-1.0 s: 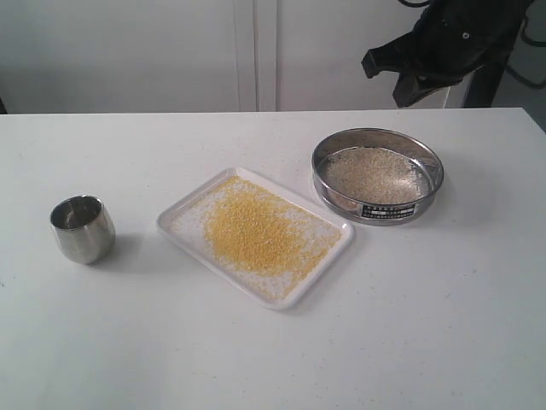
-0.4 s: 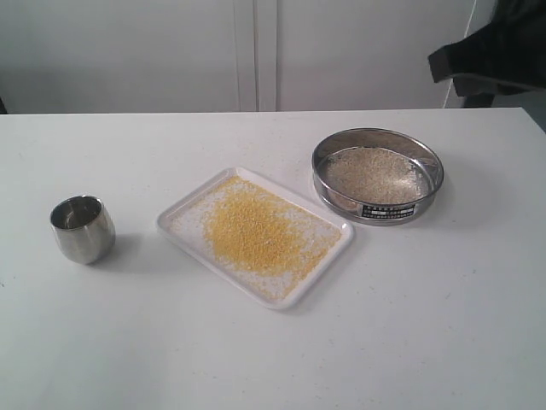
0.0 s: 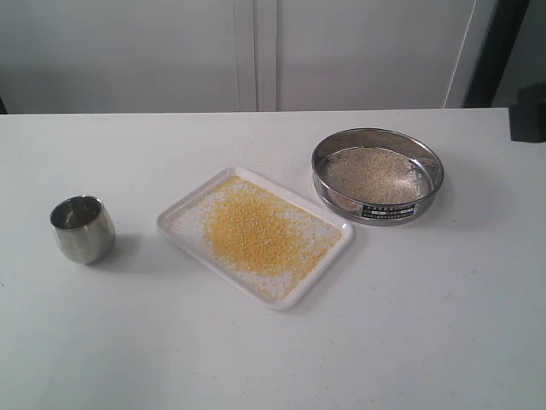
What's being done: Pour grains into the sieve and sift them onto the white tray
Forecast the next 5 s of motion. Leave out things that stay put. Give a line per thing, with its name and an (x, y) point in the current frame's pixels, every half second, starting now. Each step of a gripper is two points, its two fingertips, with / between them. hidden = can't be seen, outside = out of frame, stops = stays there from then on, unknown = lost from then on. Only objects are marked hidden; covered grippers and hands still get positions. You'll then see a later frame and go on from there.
robot's right gripper: (526, 101)/(526, 101) outside outside outside outside outside outside outside outside stops

